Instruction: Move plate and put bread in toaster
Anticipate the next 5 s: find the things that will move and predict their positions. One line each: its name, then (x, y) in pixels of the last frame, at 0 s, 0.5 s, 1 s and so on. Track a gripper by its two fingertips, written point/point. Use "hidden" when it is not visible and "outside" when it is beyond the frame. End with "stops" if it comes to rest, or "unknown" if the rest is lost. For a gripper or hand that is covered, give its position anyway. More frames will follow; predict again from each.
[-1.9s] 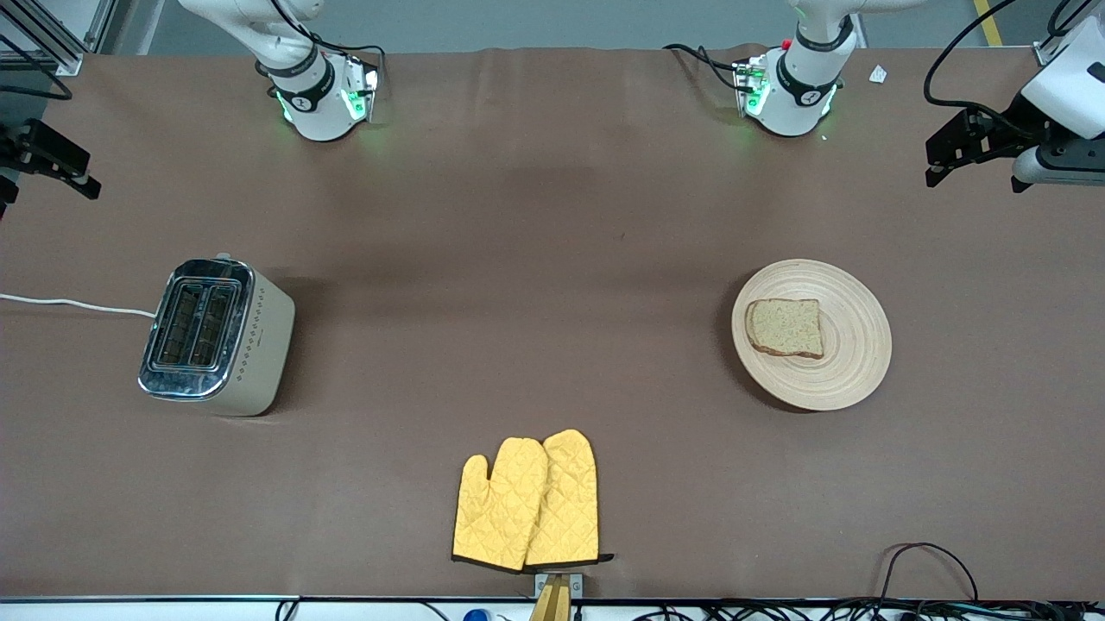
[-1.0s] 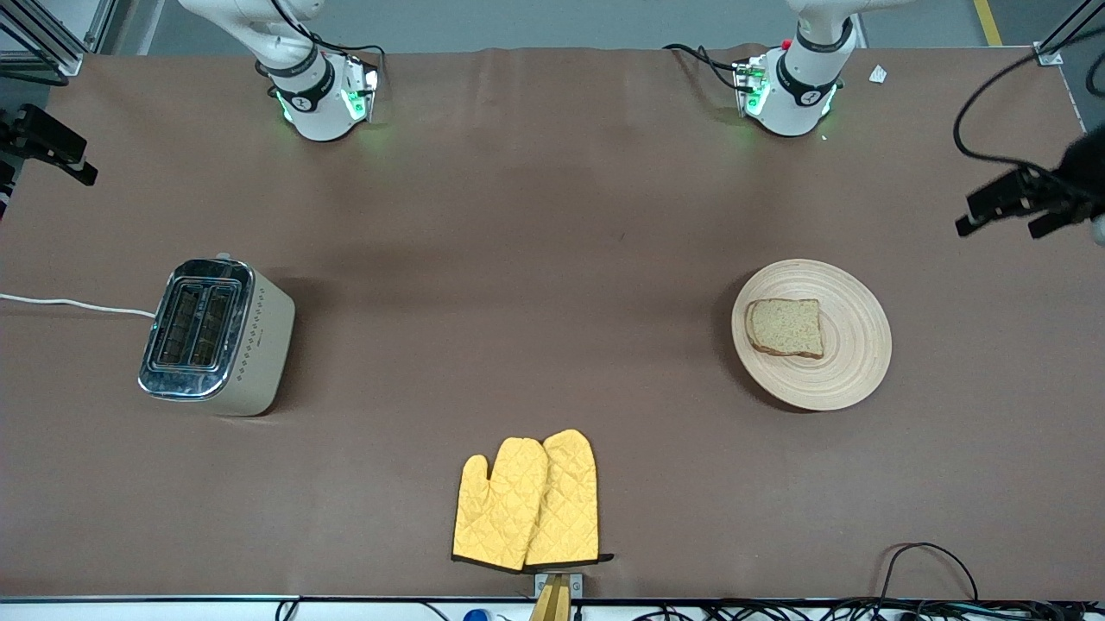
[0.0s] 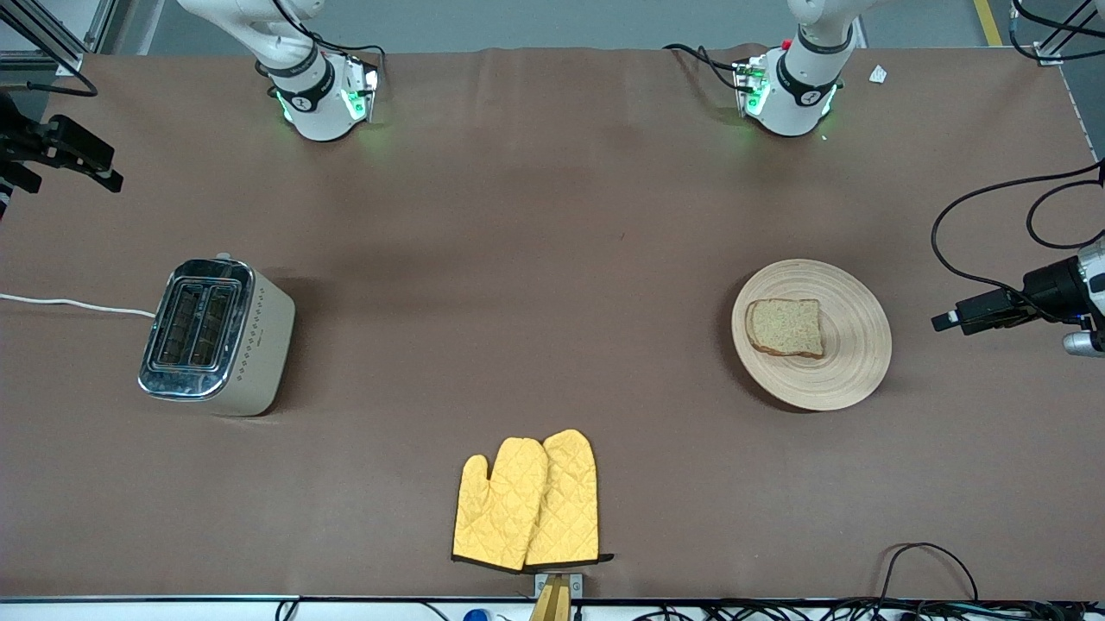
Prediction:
round wooden plate: (812, 335) (812, 335) (812, 335) (812, 335) (812, 335) (781, 336) (729, 338) (626, 342) (559, 337) (546, 338) (546, 338)
slice of bread: (786, 328) (786, 328) (786, 328) (786, 328) (784, 328) (755, 327) (704, 325) (603, 329) (539, 327) (527, 326) (528, 328)
robot's left gripper: (934, 326)/(961, 329) (921, 332)/(937, 342) (888, 326)/(897, 338) (879, 322)/(882, 333) (876, 327)/(877, 332) (872, 332)/(872, 334) (812, 344)/(812, 345) (695, 352)/(696, 353) (620, 344)/(622, 345) (610, 346)/(612, 348) (625, 362)/(641, 367)

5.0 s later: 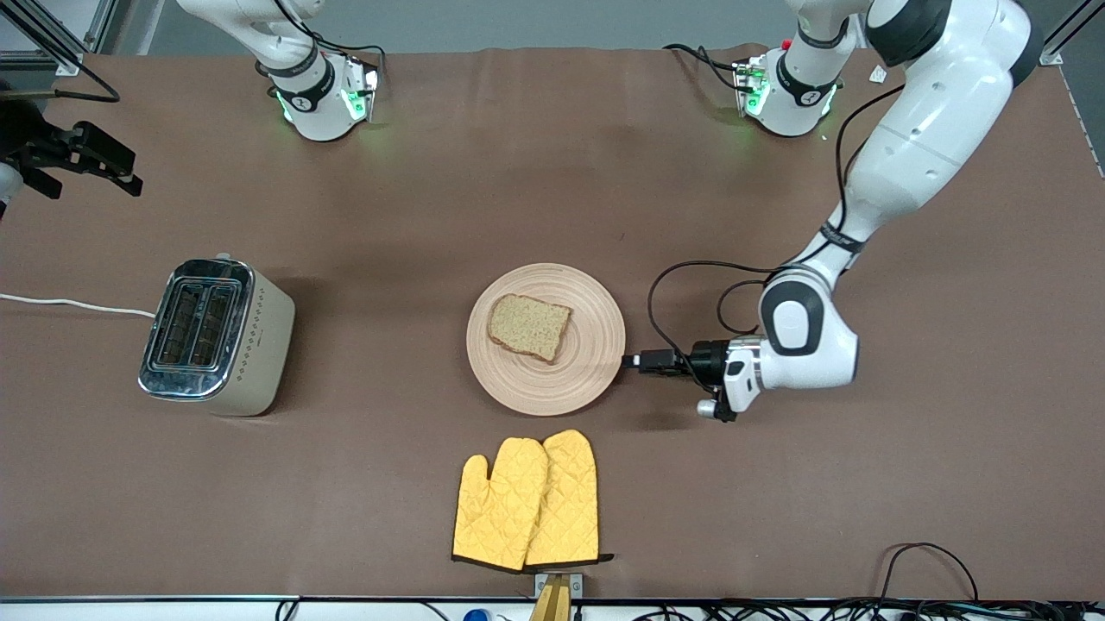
robot's left gripper: (622, 361)/(637, 366) (737, 362)/(769, 367) (858, 302)/(916, 307) (917, 241)/(990, 241) (938, 209)/(1017, 207) (920, 180)/(995, 180) (908, 178)/(982, 179) (898, 192)/(970, 193) (897, 196)/(968, 197) (896, 204)/(967, 206) (895, 206)/(965, 208)
robot's right gripper: (63, 192)/(138, 190) (62, 194)/(137, 191) (156, 236)/(222, 232) (355, 281)/(411, 283) (414, 262)/(466, 267) (442, 264)/(489, 275) (461, 273)/(503, 288) (474, 285)/(510, 299) (479, 295)/(510, 307) (487, 294)/(515, 304) (490, 302)/(516, 312)

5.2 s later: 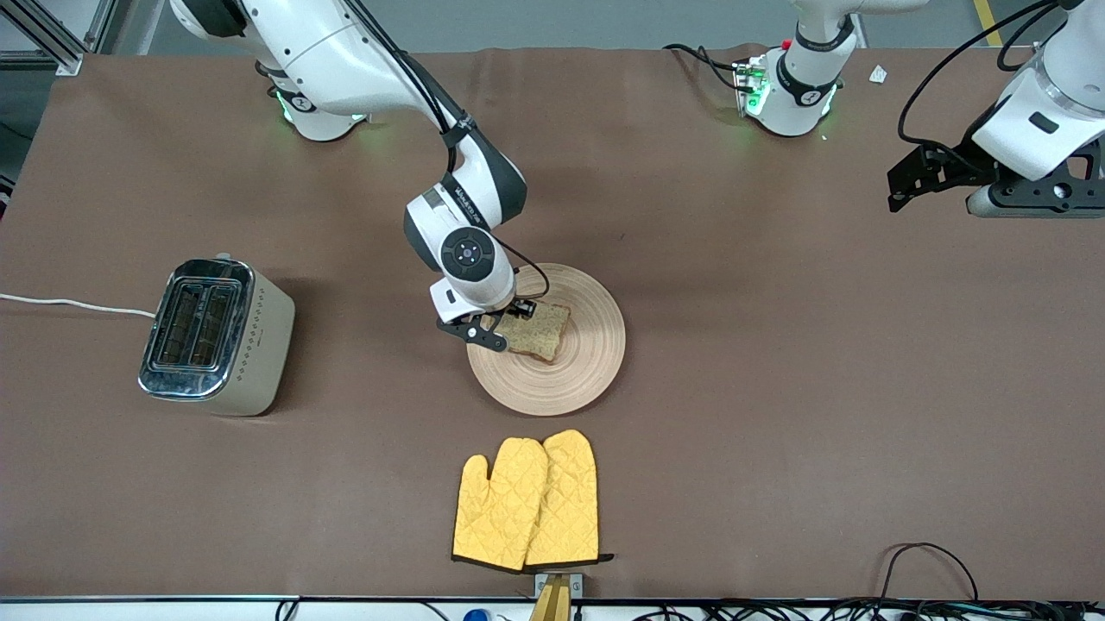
robot's left gripper: (894, 206)/(964, 208) (891, 208)/(961, 209) (887, 210)/(957, 212) (886, 212)/(955, 214) (885, 212)/(953, 214) (880, 214)/(949, 216) (873, 219)/(941, 222) stops

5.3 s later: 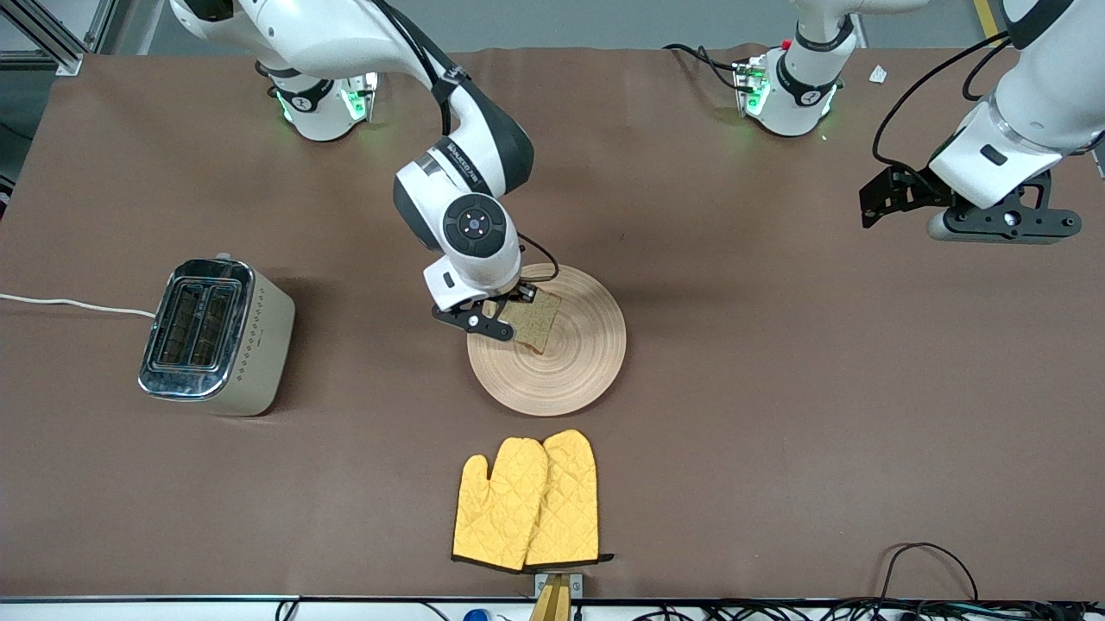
slice of bread: (525, 317) (517, 310) (490, 306) (430, 305) (373, 301) (318, 295) (263, 289) (214, 298) (179, 310) (166, 320) (171, 324)
robot's right gripper: (499, 295)/(500, 295) (494, 285)/(495, 286) (468, 281)/(469, 282) (409, 269)/(411, 269) (346, 257)/(348, 258) (290, 249)/(291, 249) (246, 250)/(247, 251) (193, 262)/(194, 262) (154, 277)/(155, 278) (151, 293)/(153, 293) (154, 301)/(156, 301)

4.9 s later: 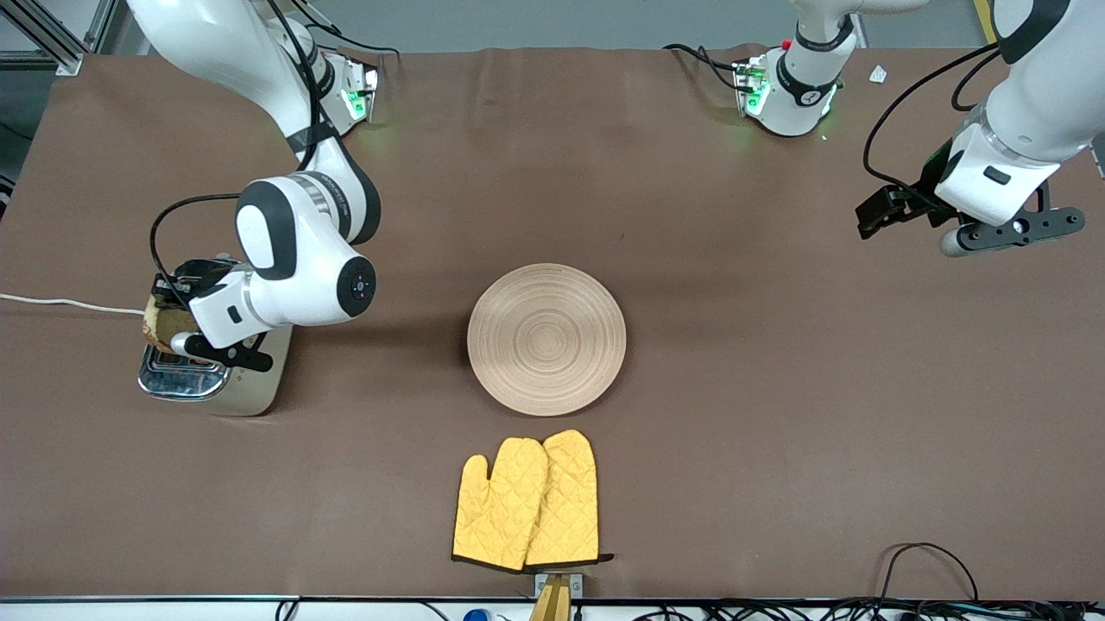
slice of bread: (173, 324) (167, 324) (166, 324) (164, 324) (165, 324) (169, 325) (182, 328) (196, 330) stops
robot's left gripper: (864, 232)/(928, 222) (846, 229)/(910, 220) (838, 228)/(901, 219) (842, 229)/(905, 220) (842, 230)/(906, 221) (838, 230)/(902, 221) stops
robot's right gripper: (156, 300)/(157, 301) (150, 303)/(152, 303) (150, 306)/(151, 306) (147, 307)/(148, 307) (149, 307)/(150, 307) (156, 307)/(157, 307) (151, 305)/(165, 310) (133, 296)/(188, 319) (128, 277)/(191, 308) (124, 207)/(193, 245) (21, 154)/(101, 177)

